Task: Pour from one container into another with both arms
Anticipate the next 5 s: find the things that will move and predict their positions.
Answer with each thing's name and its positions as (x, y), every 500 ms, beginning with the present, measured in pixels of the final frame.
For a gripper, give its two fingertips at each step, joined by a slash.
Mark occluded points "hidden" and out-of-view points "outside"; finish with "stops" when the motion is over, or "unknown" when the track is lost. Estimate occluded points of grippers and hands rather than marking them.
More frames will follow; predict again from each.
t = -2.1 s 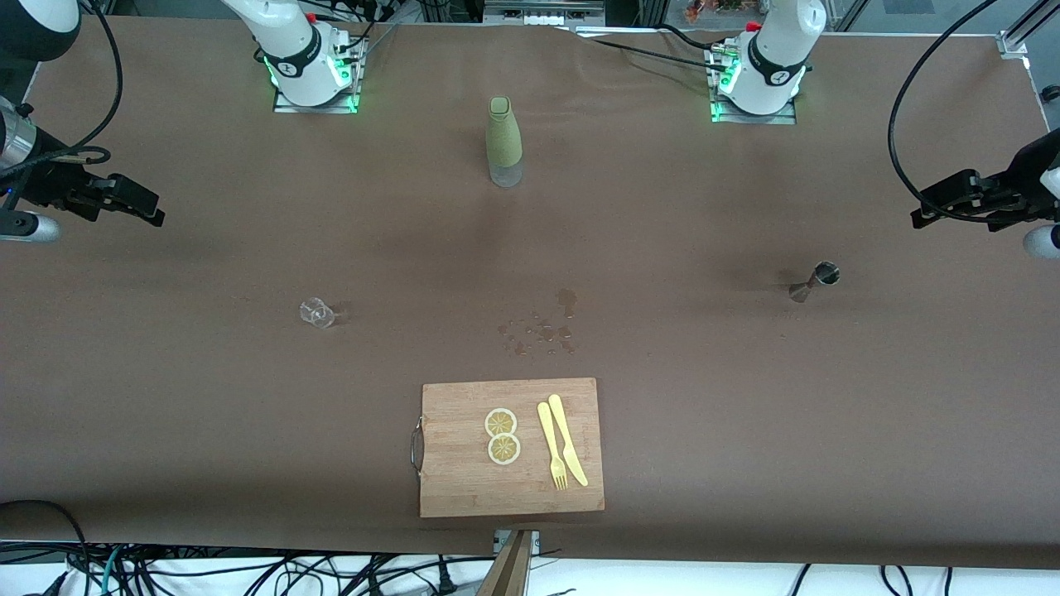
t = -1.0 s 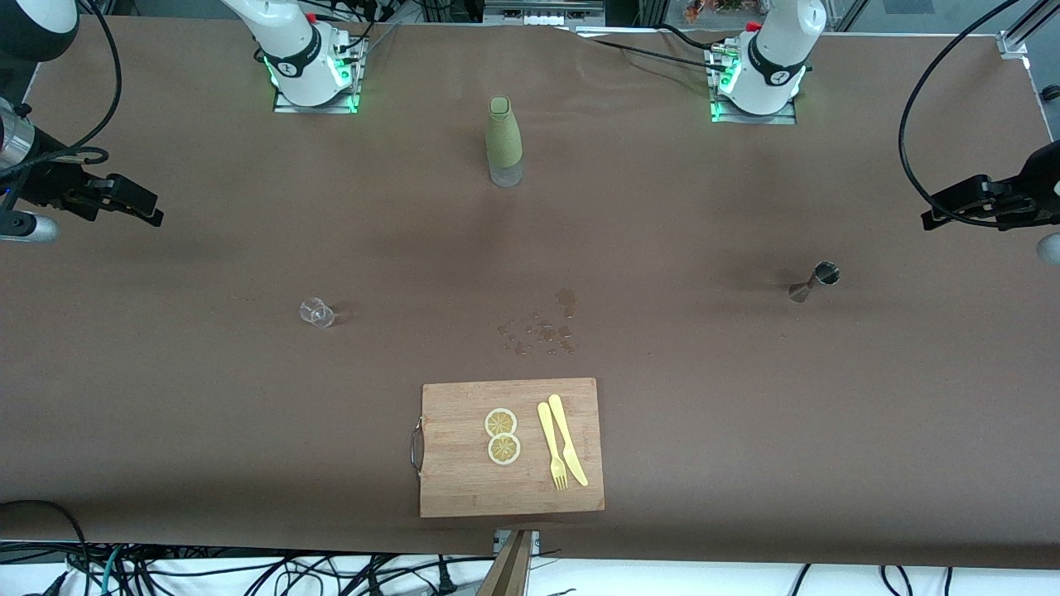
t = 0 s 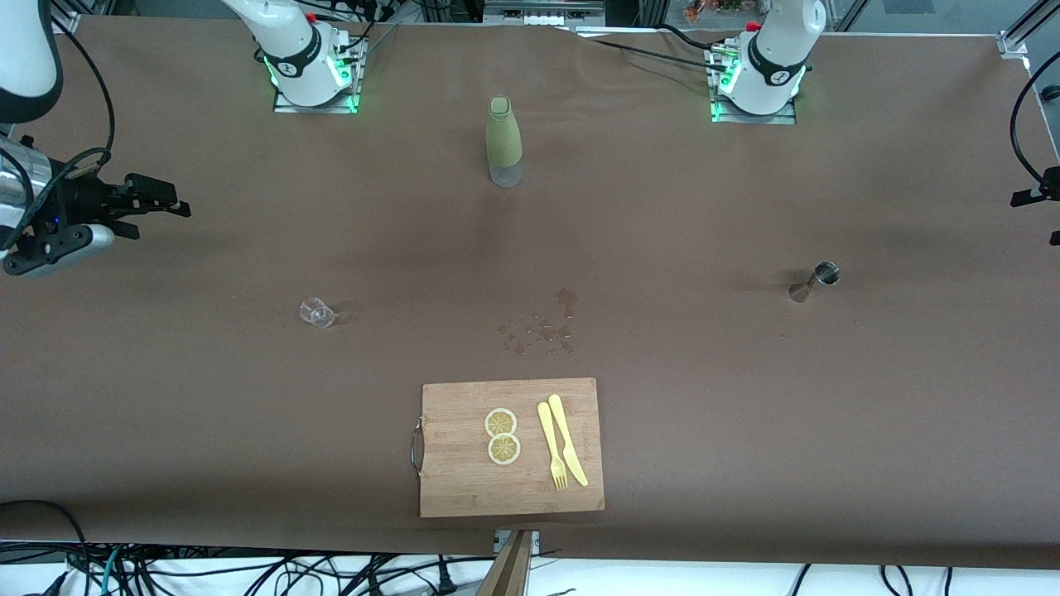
small clear glass: (316, 313) (316, 313) (316, 313) (316, 313) (316, 313) (316, 313) (320, 313) (331, 314) (388, 323) (430, 321) (491, 295)
metal jigger: (813, 281) (813, 281) (813, 281) (813, 281) (813, 281) (813, 281) (813, 281) (813, 282) (815, 283) (813, 285) (796, 296)
robot's left gripper: (1013, 202)/(1051, 237) (965, 218)/(973, 262) (893, 242)/(894, 286) (848, 260)/(852, 303) (825, 265)/(828, 307) (819, 266)/(822, 308) (809, 266)/(811, 307) (805, 272)/(806, 301) (803, 281)/(803, 292) (803, 283)/(804, 292) (791, 296)/(791, 305)
robot's right gripper: (138, 232)/(186, 212) (171, 269)/(197, 229) (207, 310)/(217, 262) (267, 329)/(276, 285) (310, 339)/(321, 297) (325, 337)/(334, 300) (340, 320)/(342, 313) (357, 324)/(358, 317) (422, 326)/(422, 318) (458, 325)/(457, 317) (521, 299)/(521, 290)

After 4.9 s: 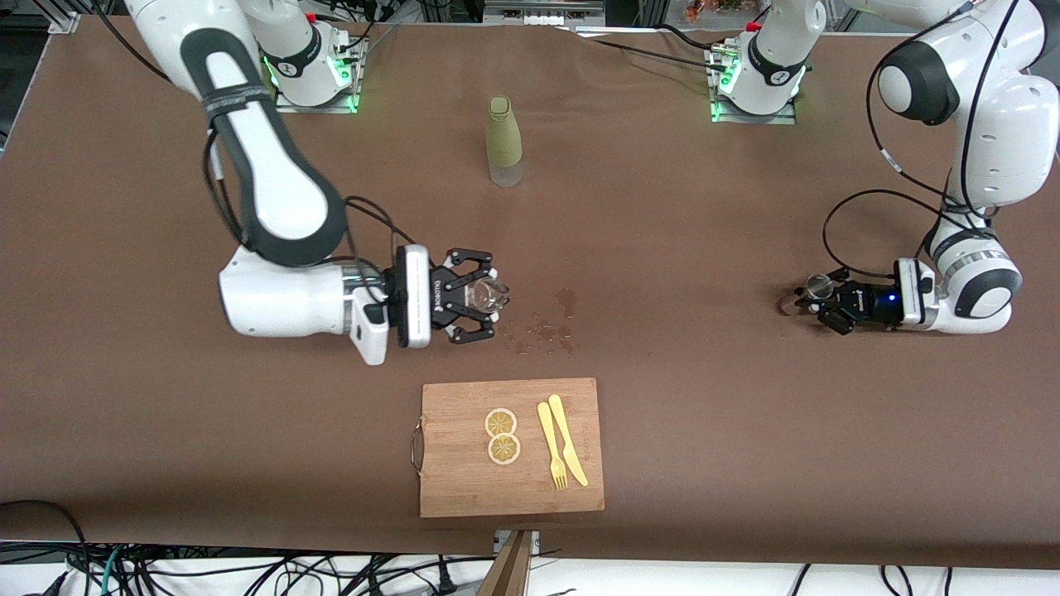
small clear glass: (487, 296) (511, 284) (536, 272) (560, 260) (557, 260) (554, 261) (552, 262) (552, 267) stops
metal jigger: (805, 295) (743, 306) (681, 317) (619, 328) (600, 318) (580, 309) (561, 300) (556, 297) stops
robot's left gripper: (796, 292)/(796, 302) (735, 312)/(735, 322) (660, 322)/(659, 331) (611, 324)/(610, 334) (573, 314)/(572, 325) (556, 306)/(555, 316) (553, 295)/(552, 305) (546, 288)/(545, 298) stops
robot's right gripper: (515, 301)/(515, 292) (540, 296)/(540, 287) (560, 284)/(561, 275) (567, 273)/(567, 265) (558, 275)/(559, 267) (554, 272)/(555, 264) (544, 276)/(545, 269) stops

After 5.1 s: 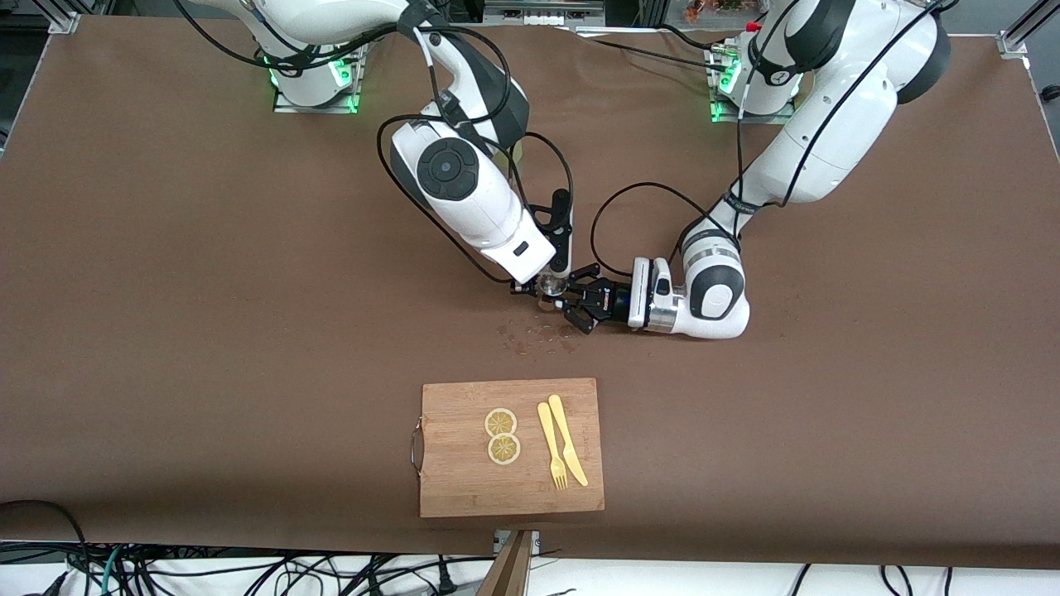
small clear glass: (552, 275) (552, 272) (546, 268) (508, 285) (409, 309) (357, 315) (321, 316) (311, 313) stops
metal jigger: (550, 295) (550, 295) (553, 295) (576, 300) (651, 314) (734, 299) (805, 279) (811, 270) stops
robot's left gripper: (543, 288)/(542, 297) (543, 287)/(542, 297) (543, 287)/(542, 297) (564, 299)/(563, 309) (638, 314)/(638, 324) (738, 301)/(738, 311) (800, 276)/(800, 285) (803, 267)/(802, 276) (798, 269)/(797, 278) (798, 269)/(797, 278) (805, 263)/(804, 287)
robot's right gripper: (537, 276)/(537, 269) (539, 277)/(540, 270) (556, 278)/(557, 271) (526, 300)/(527, 291) (436, 320)/(435, 312) (383, 326)/(382, 318) (349, 320)/(349, 313) (340, 323)/(340, 308) (318, 329)/(315, 288) (242, 318)/(239, 274) (158, 288)/(170, 243)

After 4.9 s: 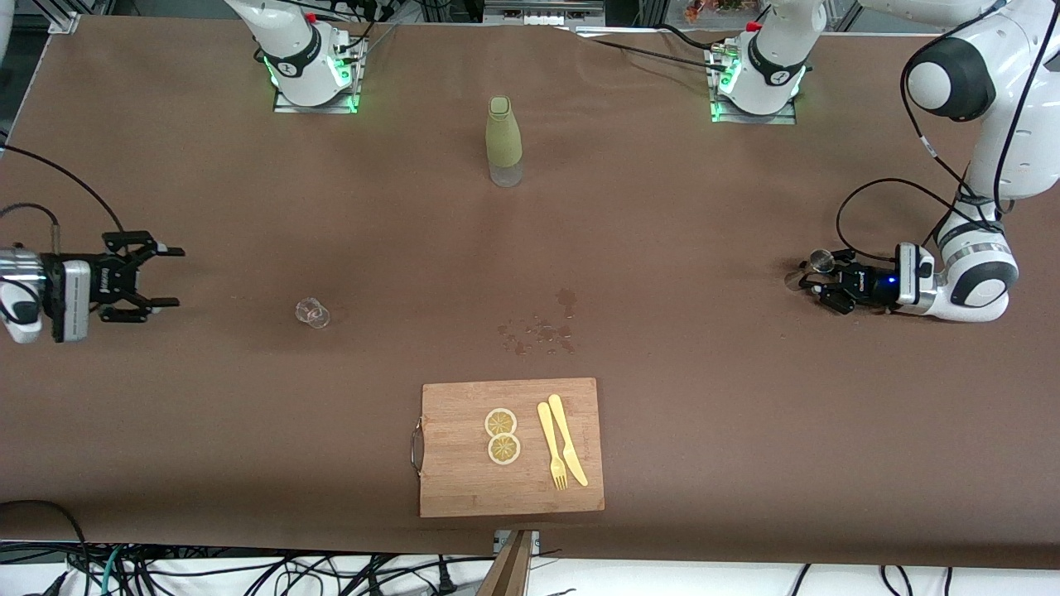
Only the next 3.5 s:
robot's left gripper: (801, 266)/(800, 283) (837, 253)/(833, 293) (910, 254)/(905, 296) (916, 271)/(925, 299) (916, 269)/(958, 297) (995, 247)/outside (912, 233)/(983, 237) (894, 236)/(963, 238)
robot's right gripper: (176, 299)/(182, 253) (125, 256)/(163, 217) (107, 201)/(169, 191) (65, 208)/(128, 209) (92, 210)/(155, 211) stops

